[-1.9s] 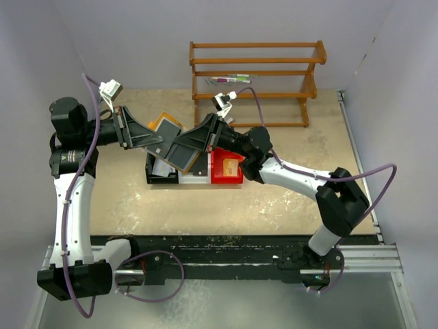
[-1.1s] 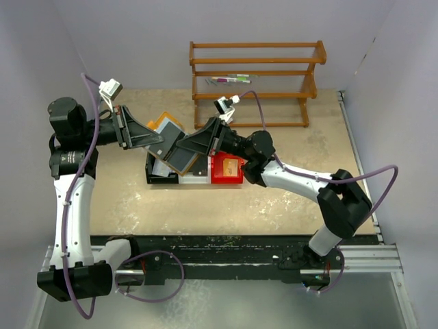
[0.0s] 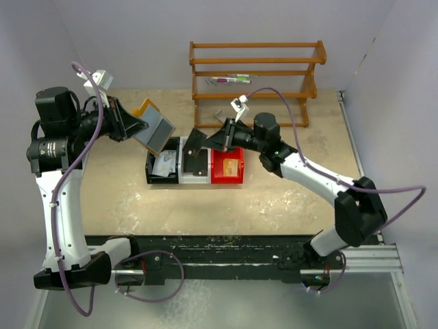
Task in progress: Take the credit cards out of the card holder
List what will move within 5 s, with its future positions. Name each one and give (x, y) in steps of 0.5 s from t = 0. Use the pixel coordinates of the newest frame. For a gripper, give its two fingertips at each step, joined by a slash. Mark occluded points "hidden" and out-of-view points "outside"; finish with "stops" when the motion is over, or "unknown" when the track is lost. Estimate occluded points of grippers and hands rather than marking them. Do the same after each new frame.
orange card holder: (152, 127) (165, 136) (168, 138) (171, 139) (172, 140) (171, 140) (171, 140) (170, 141) (173, 146) (176, 150) (173, 150)
first black card: (194, 143) (192, 160) (193, 161) (195, 162) (196, 162) (196, 162) (196, 162) (196, 162) (196, 162) hidden (196, 162)
second black card: (160, 135) (174, 145) (178, 147) (181, 150) (182, 151) (181, 150) (181, 150) hidden (167, 149) stops
robot's left gripper: (146, 122)/(147, 122) (156, 130)/(157, 130) (159, 132)/(159, 132) (159, 132)/(159, 132) (159, 131)/(159, 132) (159, 132)/(159, 132) (159, 131)/(159, 131) (160, 132)/(160, 132) (161, 135)/(161, 136) (159, 133)/(161, 135) (160, 145)/(164, 151)
robot's right gripper: (202, 142)/(202, 142) (197, 157)/(197, 157) (195, 160)/(202, 158) (197, 143)/(207, 136) (203, 160)/(201, 149) (198, 156)/(197, 153) (195, 153)/(195, 152) (192, 149)/(191, 142) (177, 146)/(176, 141) (178, 146)/(178, 146) (172, 142)/(172, 142)

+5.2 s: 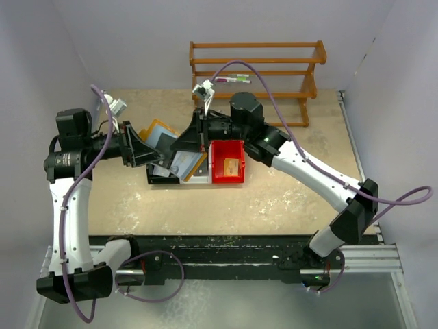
orange card holder: (172, 150) (173, 158) (174, 155) (173, 156) (172, 158) (172, 164) (172, 156) (170, 145) stops
second black card: (164, 151) (168, 154) (168, 151) (167, 152) (164, 155) (163, 163) (165, 156) (164, 145) (164, 143) (165, 144) (169, 149)
silver card: (185, 161) (181, 170) (181, 168) (182, 168) (183, 170) (184, 174) (185, 164) (184, 152) (184, 150) (185, 151) (185, 153)
robot's left gripper: (162, 151)/(164, 154) (165, 152)/(165, 152) (164, 149)/(164, 149) (164, 148)/(164, 150) (163, 150)/(165, 154) (164, 159)/(164, 160) (165, 151)/(166, 152) (163, 139)/(164, 139) (164, 136)/(164, 136) (164, 138)/(164, 138) (164, 140)/(164, 140)
robot's right gripper: (171, 145)/(171, 145) (179, 162)/(180, 160) (190, 151)/(189, 147) (176, 155)/(176, 155) (173, 161)/(173, 161) (172, 165)/(172, 165) (202, 135)/(209, 132) (179, 152)/(180, 150) (174, 148)/(174, 148) (173, 148)/(173, 148) (177, 153)/(177, 153)

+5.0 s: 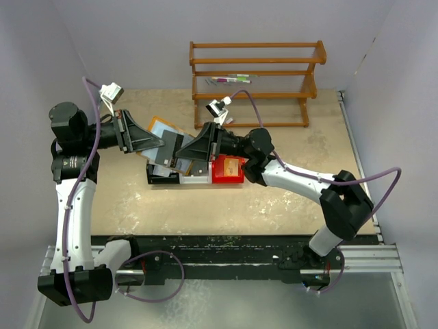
orange card holder: (170, 145) (171, 142) (169, 138) (168, 136) (168, 137) (169, 139) (169, 136) (170, 136) (171, 138) (173, 139) (182, 147)
second black card: (168, 149) (189, 153) (198, 152) (193, 158) (195, 161) stops
silver card: (185, 154) (187, 148) (184, 144) (182, 142) (182, 143) (184, 145) (184, 143) (184, 143) (184, 144) (184, 144) (190, 149)
robot's left gripper: (164, 140)/(164, 140) (162, 135)/(162, 135) (161, 134)/(162, 134) (159, 130)/(160, 130) (160, 132)/(160, 132) (160, 133)/(160, 134) (159, 131)/(160, 131) (160, 128)/(160, 128) (161, 131)/(161, 131) (154, 126)/(161, 127) (147, 130)/(159, 140)
robot's right gripper: (177, 153)/(177, 153) (199, 158)/(199, 158) (207, 156)/(207, 156) (199, 157)/(199, 157) (198, 162)/(198, 162) (193, 162)/(200, 162) (187, 144)/(202, 142) (192, 173)/(193, 164) (190, 151)/(188, 145) (185, 145)/(185, 145) (193, 147)/(193, 147)

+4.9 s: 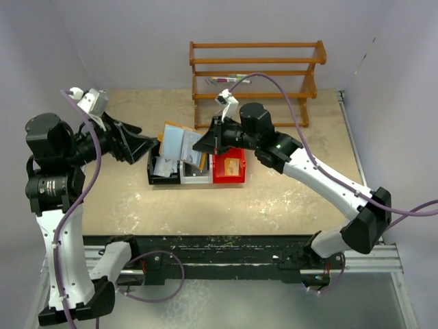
orange card holder: (184, 145) (173, 154) (166, 160) (165, 159) (166, 158) (166, 157) (166, 158) (168, 158) stops
silver card: (192, 148) (181, 156) (177, 161) (176, 160) (177, 159) (178, 159) (178, 159) (179, 160) stops
robot's left gripper: (141, 127)/(156, 136) (163, 146)/(168, 148) (164, 147)/(167, 149) (166, 152)/(168, 152) (164, 149)/(165, 150) (166, 152)/(167, 152) stops
robot's right gripper: (195, 146)/(195, 146) (182, 156)/(182, 155) (179, 159)/(179, 159) (178, 158)/(178, 158) (180, 157)/(180, 157) (179, 157)/(179, 157) (179, 157)/(179, 157) (182, 158)/(182, 158) stops

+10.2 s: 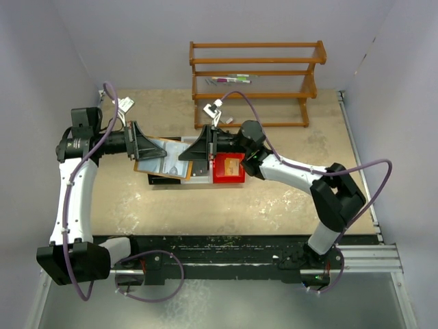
orange card holder: (164, 158) (164, 158) (163, 159) (166, 160) (168, 160) (171, 160) (176, 159) (178, 154) (189, 139) (194, 134) (195, 135)
silver card: (176, 160) (175, 159) (174, 160) (176, 161) (175, 160) (171, 160) (166, 158) (164, 175) (156, 204) (153, 219) (153, 219)
robot's left gripper: (166, 152)/(167, 152) (166, 152)/(166, 152) (165, 153)/(165, 153) (166, 154)/(166, 154) (165, 153)/(165, 153) (162, 149)/(162, 149) (161, 149)/(161, 149) (163, 148)/(163, 148) (160, 140)/(160, 140) (150, 150)/(158, 155) (148, 149)/(160, 159)
robot's right gripper: (178, 158)/(178, 158) (176, 157)/(177, 157) (176, 158)/(176, 158) (179, 159)/(179, 159) (181, 158)/(181, 158) (184, 160)/(184, 160) (190, 158)/(190, 158) (188, 156)/(188, 156) (192, 133)/(192, 133) (205, 135)/(205, 135) (206, 136)/(206, 136)

